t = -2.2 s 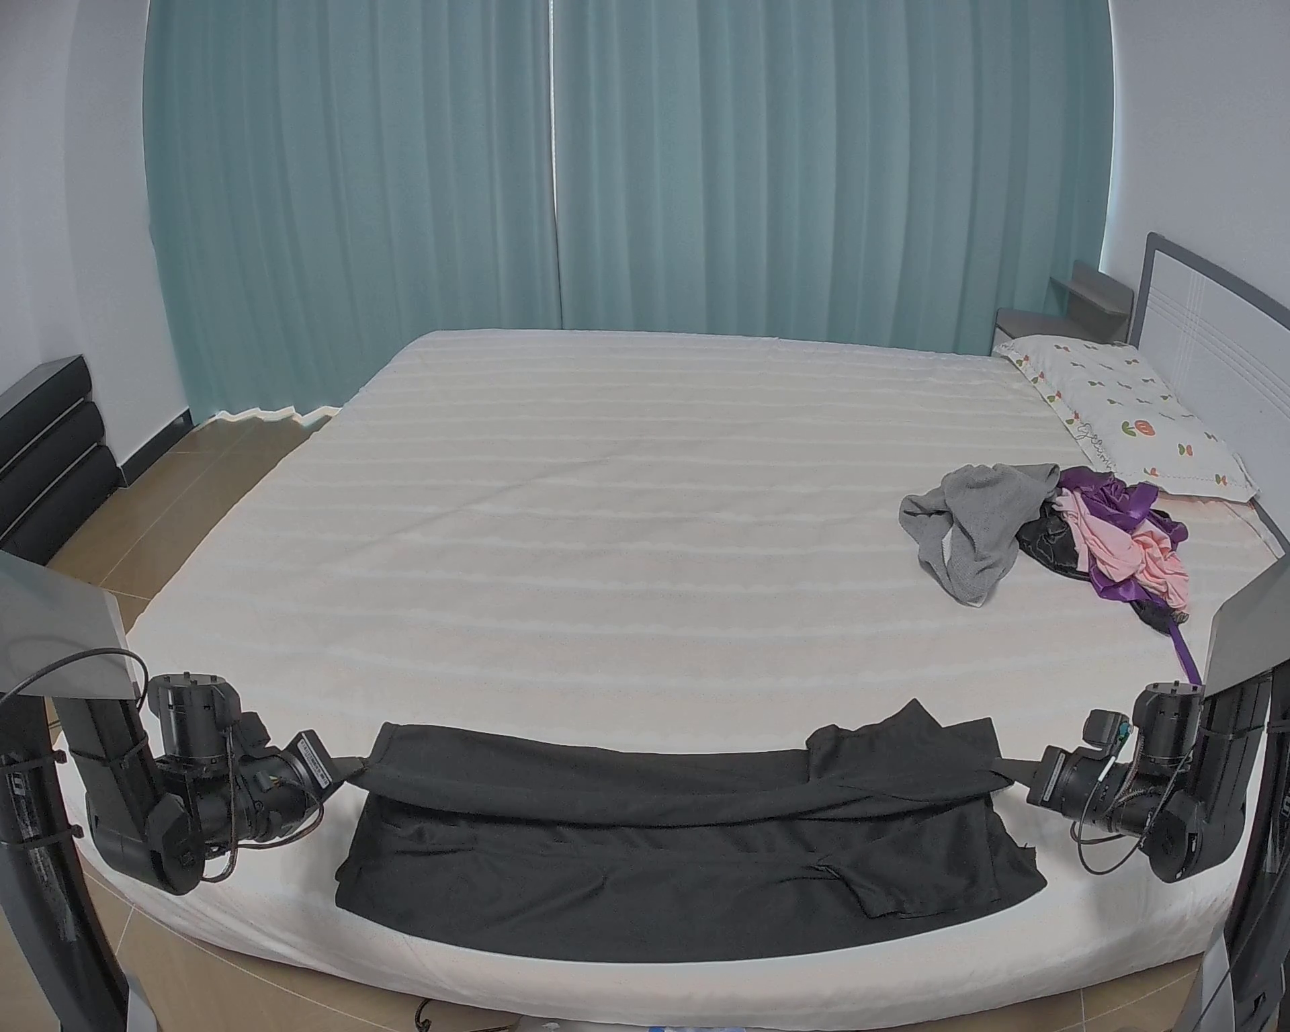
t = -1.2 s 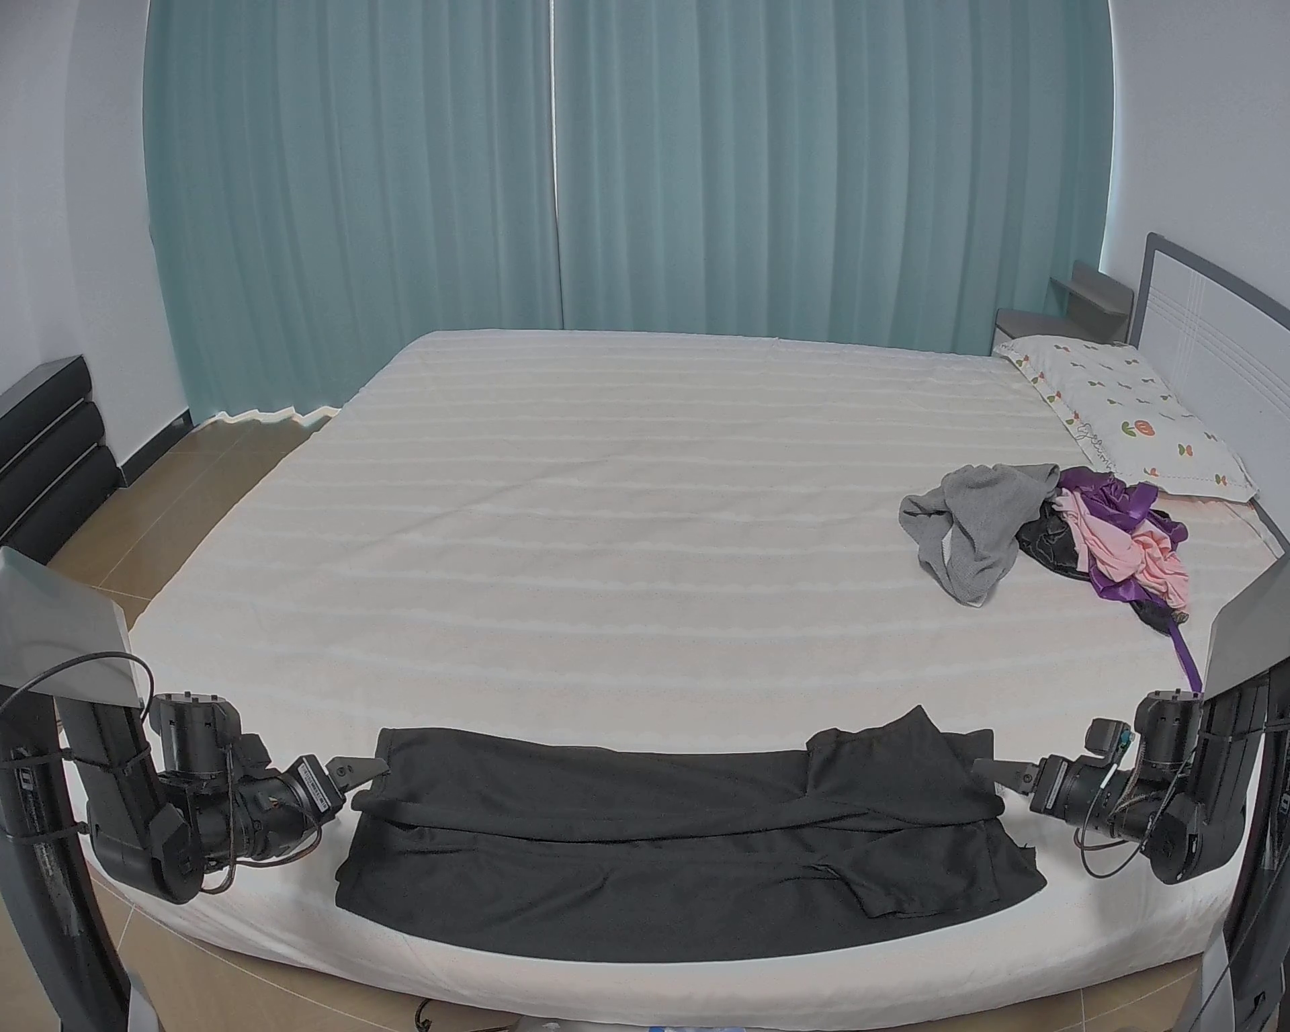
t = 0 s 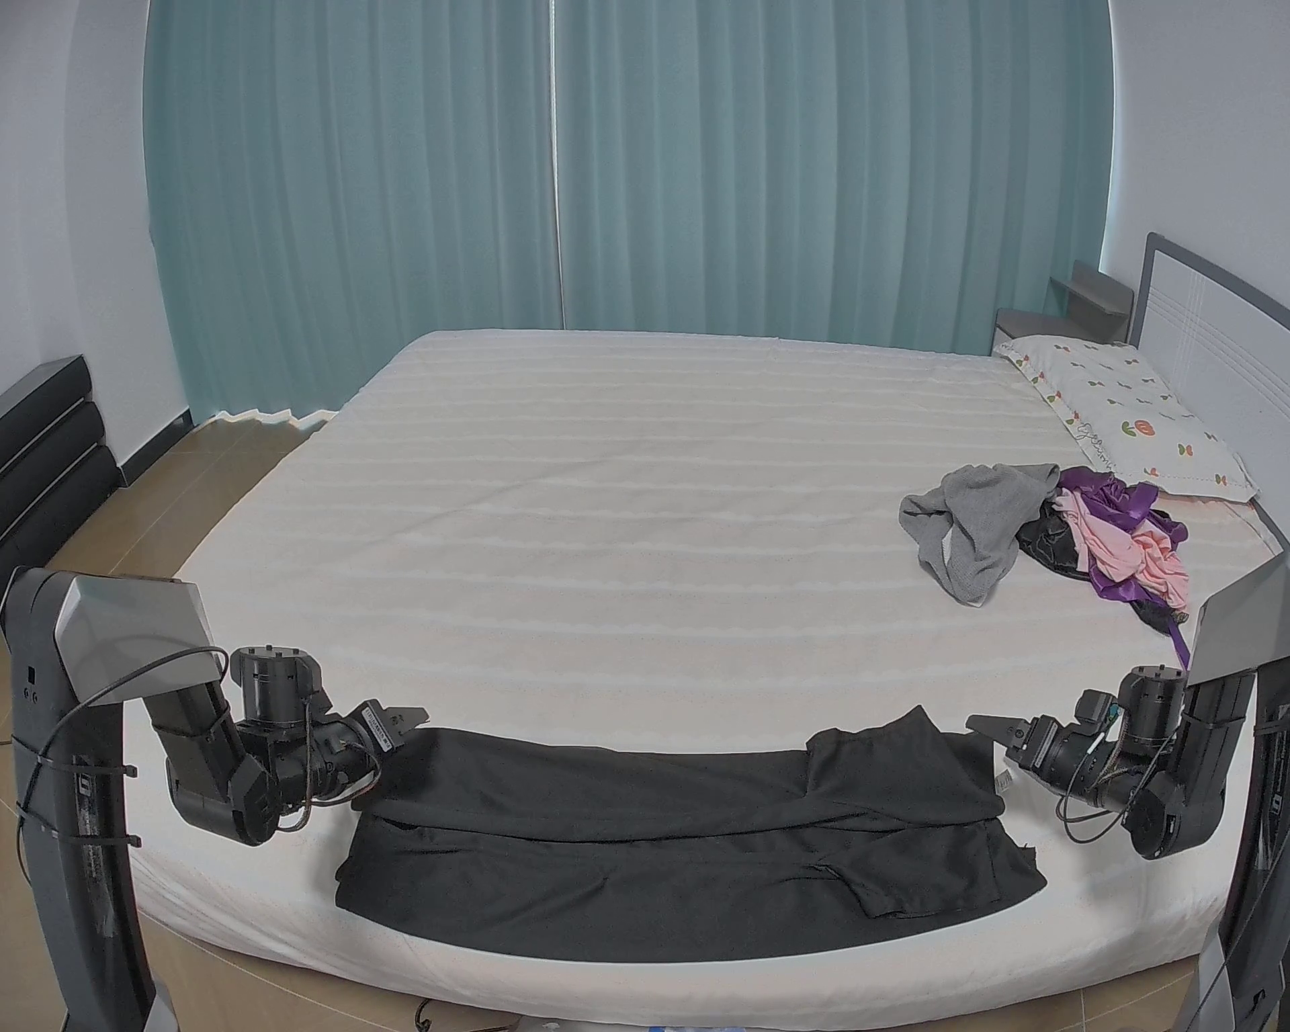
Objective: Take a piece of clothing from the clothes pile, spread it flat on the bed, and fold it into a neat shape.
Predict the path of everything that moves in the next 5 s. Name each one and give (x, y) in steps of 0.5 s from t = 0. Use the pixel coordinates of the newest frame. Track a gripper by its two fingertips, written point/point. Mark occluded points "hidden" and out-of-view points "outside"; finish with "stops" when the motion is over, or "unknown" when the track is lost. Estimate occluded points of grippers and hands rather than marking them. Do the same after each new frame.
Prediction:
robot's left gripper: (382, 749)/(426, 716) (392, 737)/(395, 735) (388, 735)/(391, 732) (382, 722)/(385, 719) (363, 741)/(408, 695) (367, 724)/(413, 670) (367, 731)/(413, 677) (368, 733)/(413, 679) (367, 736)/(413, 681) (354, 749)/(400, 692) (350, 787)/(400, 731)
robot's right gripper: (971, 723)/(1009, 754) (953, 720)/(992, 752) (973, 712)/(976, 715) (986, 692)/(988, 695) (979, 697)/(989, 708) (983, 659)/(1016, 701) (924, 706)/(970, 729) (919, 741)/(957, 754) (958, 758)/(961, 759) (969, 777)/(972, 777) (958, 760)/(1007, 780)

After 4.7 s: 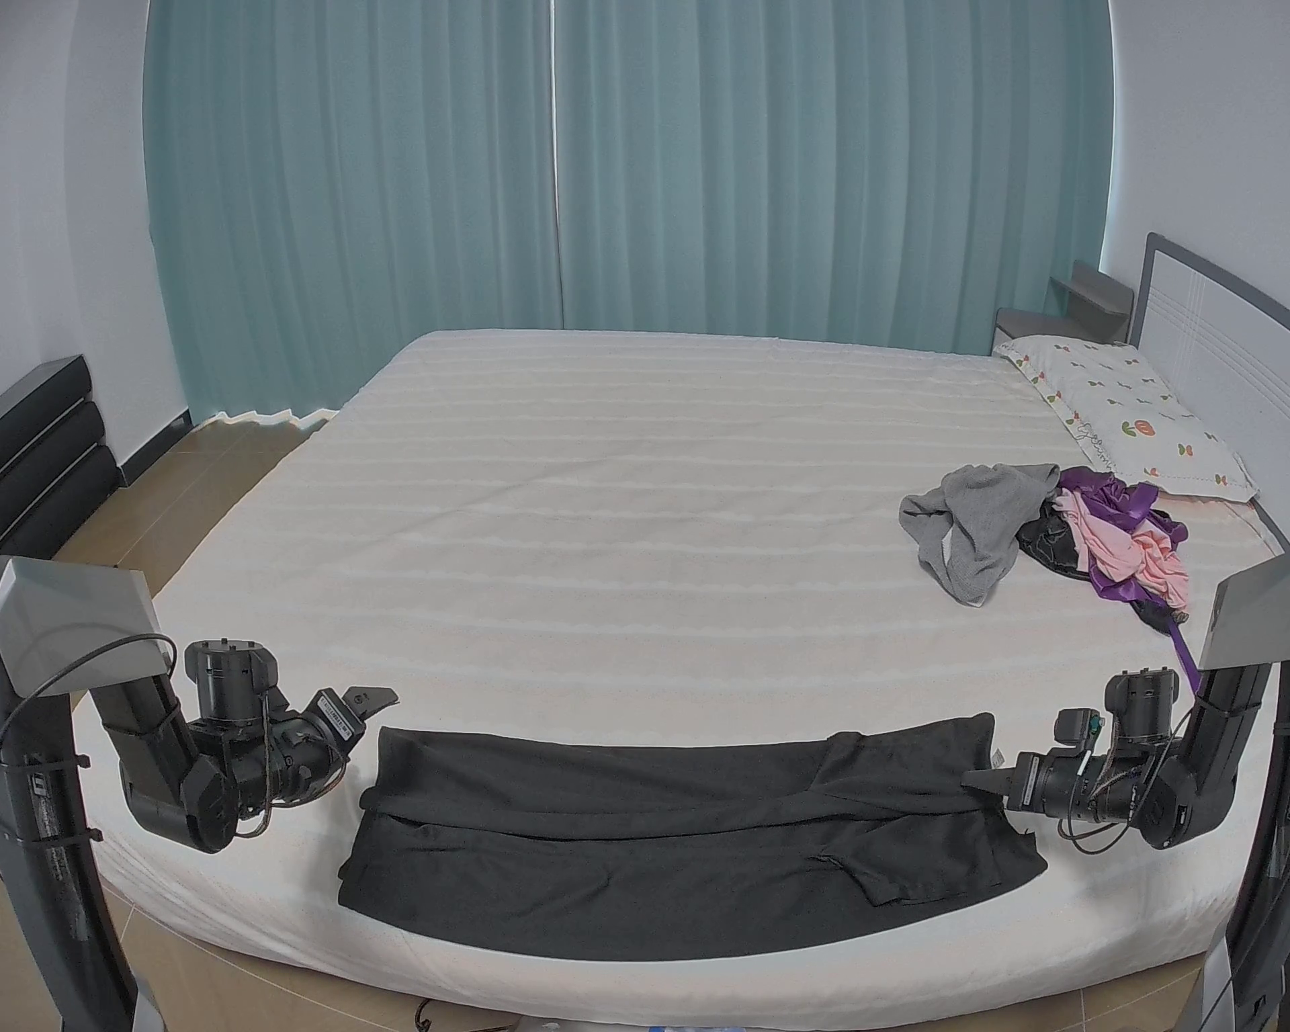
black shirt: (691, 838) (691, 838) (691, 838) (691, 837) (691, 834) (691, 834) (691, 834) (691, 831) (685, 823) stops
robot's left gripper: (347, 756)/(393, 698) (353, 808)/(407, 752) (372, 794)/(395, 774) (367, 761)/(370, 758) (361, 737)/(364, 734) (361, 736)/(364, 733) (359, 734)/(362, 731) (356, 726)/(360, 722) (354, 645)/(357, 642) (346, 642)/(349, 638) (358, 672)/(361, 668)
robot's right gripper: (966, 780)/(979, 783) (958, 757)/(1008, 788) (954, 759)/(1009, 795) (942, 766)/(999, 807) (938, 776)/(997, 819) (938, 780)/(986, 813) (960, 795)/(963, 797) (971, 759)/(975, 762) (968, 658)/(970, 662) (963, 658)/(969, 665) (898, 650)/(953, 688)

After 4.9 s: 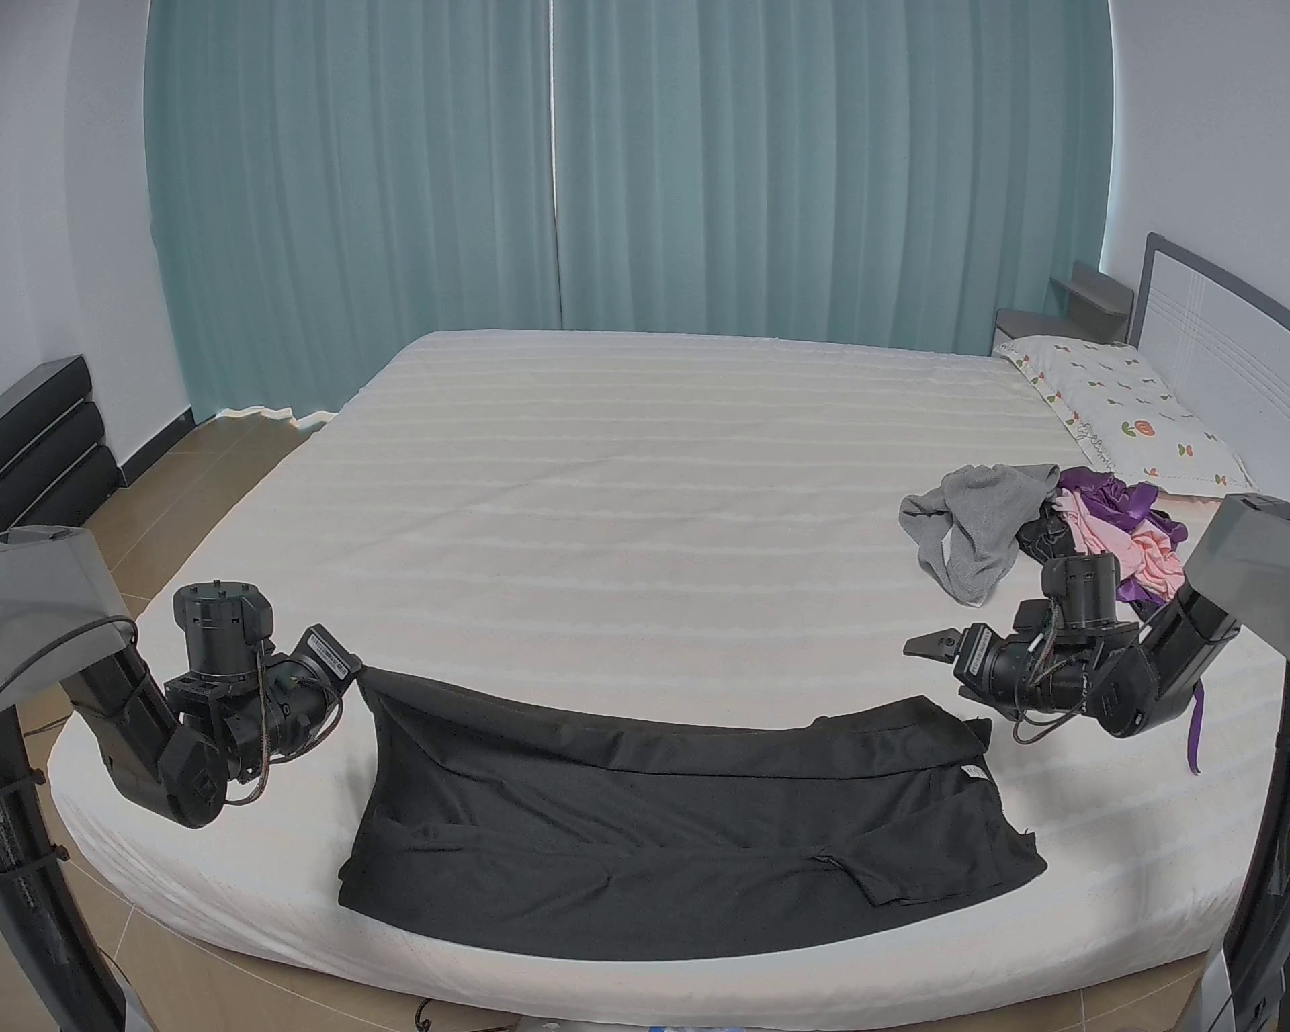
black shirt: (681, 818) (685, 822) (685, 822) (685, 819) (684, 802) (683, 785) (685, 803) (689, 829) stops
robot's left gripper: (355, 668)/(358, 664) (367, 688)/(370, 684) (372, 688)/(374, 685) (370, 688)/(373, 684) (368, 684)/(370, 680) (352, 628)/(355, 624) (349, 645)/(352, 641) (362, 745)/(365, 742) (358, 796)/(391, 765) (343, 754)/(394, 699) (374, 751)/(427, 701)
robot's right gripper: (907, 652)/(961, 693) (882, 667)/(932, 686) (885, 678)/(930, 698) (912, 695)/(914, 696) (935, 678)/(937, 679) (969, 606)/(971, 607) (980, 629)/(982, 630) (986, 743)/(988, 744) (966, 794)/(982, 797) (977, 729)/(1015, 759) (966, 733)/(1006, 767)

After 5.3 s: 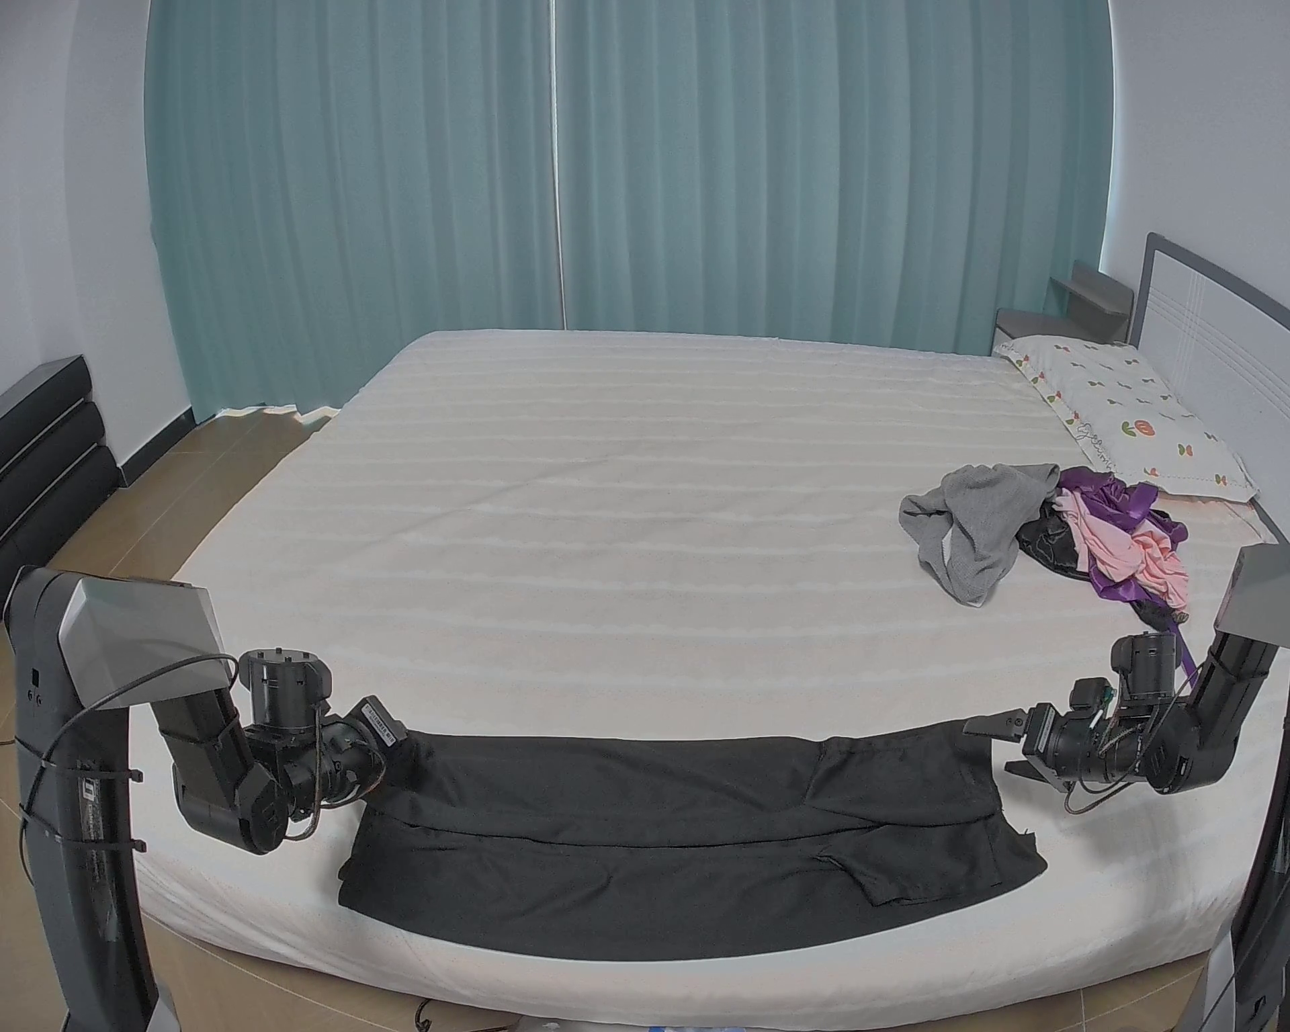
black shirt: (689, 836) (690, 835) (691, 834) (691, 832) (691, 834) (691, 823) (690, 797) (691, 775) (691, 758) stops
robot's left gripper: (395, 734)/(402, 728) (377, 725)/(380, 722) (378, 729)/(381, 726) (379, 731)/(382, 728) (358, 754)/(404, 707) (329, 778)/(379, 721) (330, 824)/(380, 766) (355, 811)/(410, 758) (371, 809)/(380, 802) (361, 827)/(365, 824) (359, 839)/(362, 837)
robot's right gripper: (966, 732)/(1006, 769) (951, 719)/(994, 754) (973, 721)/(975, 723) (977, 707)/(980, 709) (956, 697)/(998, 736) (984, 704)/(1019, 757) (994, 746)/(1028, 798) (985, 757)/(1021, 808) stops

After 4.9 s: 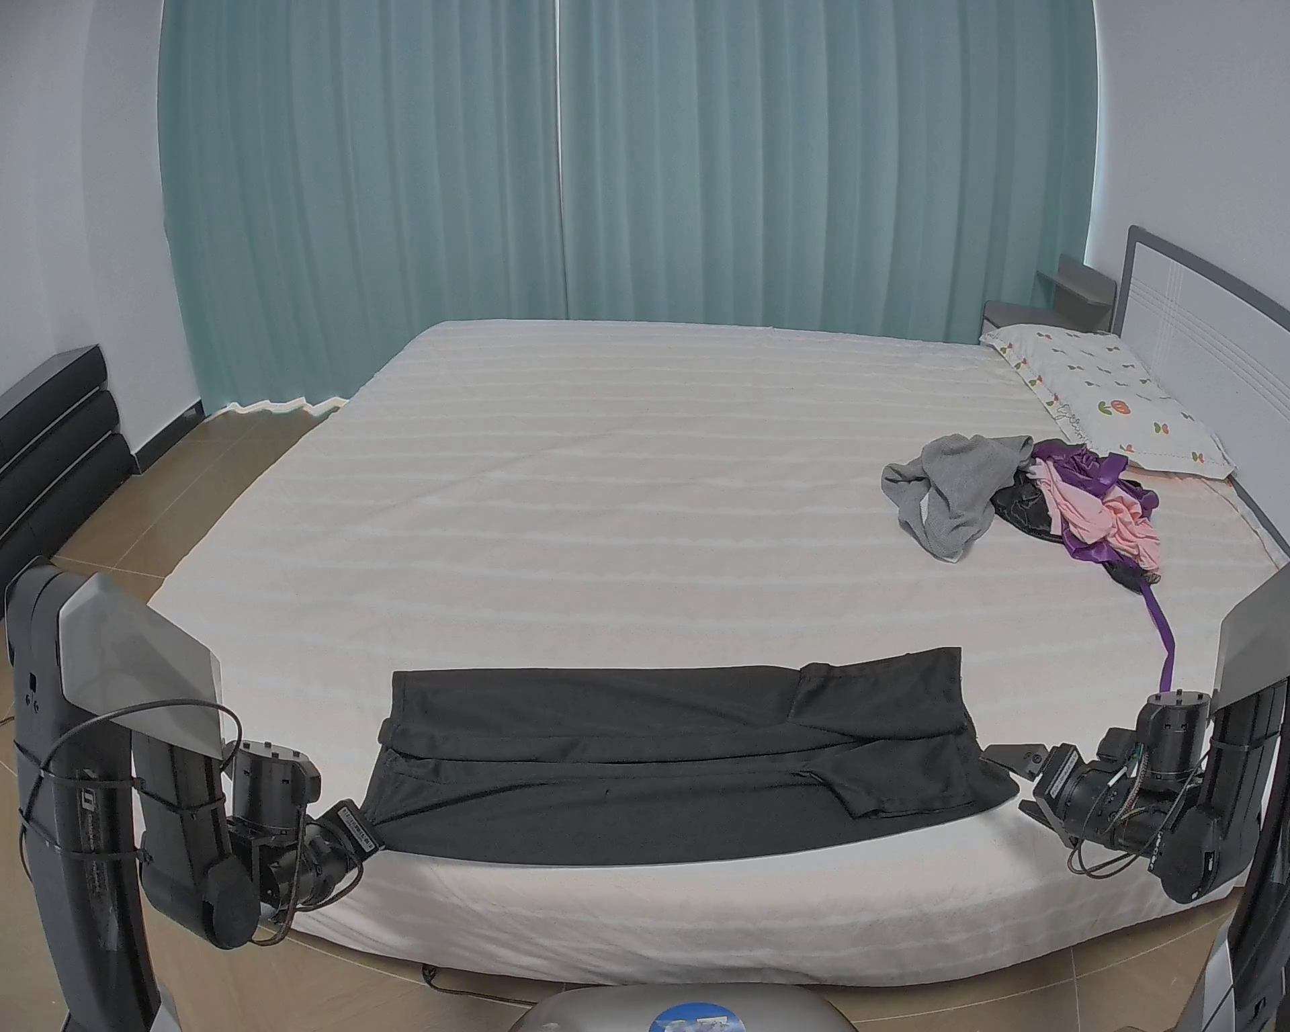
black shirt: (687, 760) (687, 761) (688, 762) (689, 762) (691, 765) (693, 769) (691, 774) (689, 784) (691, 835) (691, 847) (691, 847)
robot's left gripper: (360, 837)/(363, 834) (358, 838)/(362, 835) (359, 836)/(362, 834) (360, 835)/(363, 833) (351, 823)/(354, 821) (349, 823)/(353, 820) (309, 823)/(367, 771) (307, 804)/(361, 748) (325, 772)/(376, 715) (369, 731)/(422, 678) (371, 747)/(427, 702)
robot's right gripper: (987, 756)/(1023, 807) (995, 761)/(1034, 807) (973, 773)/(1018, 815) (1000, 789)/(1002, 792) (1016, 801)/(1018, 804) (1008, 820)/(1025, 833) (1019, 768)/(1065, 810) (1040, 722)/(1080, 770) (1030, 725)/(1067, 775) (1022, 732)/(1060, 781) (1014, 735)/(1052, 783)

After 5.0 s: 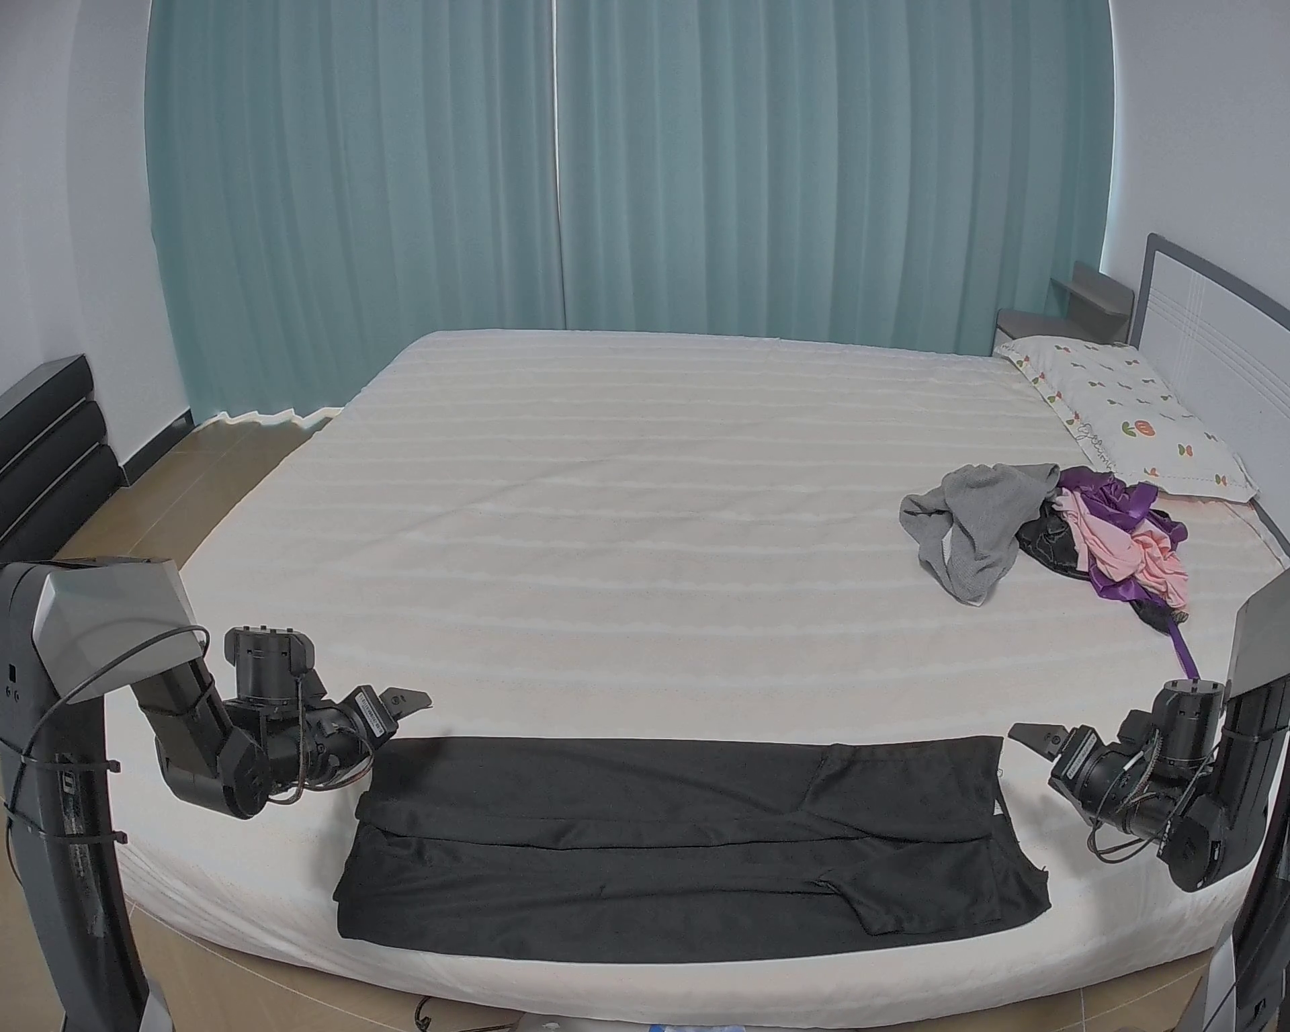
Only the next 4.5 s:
robot's left gripper: (371, 747)/(427, 702) (379, 735)/(406, 713) (372, 726)/(375, 724) stops
robot's right gripper: (1014, 735)/(1052, 783) (1008, 734)/(1047, 782) (965, 711)/(1008, 754) (917, 723)/(965, 760) (932, 749)/(947, 761) (939, 727)/(941, 730) (927, 711)/(960, 737) (965, 706)/(1006, 747) (961, 719)/(1002, 760) (993, 734)/(996, 736)

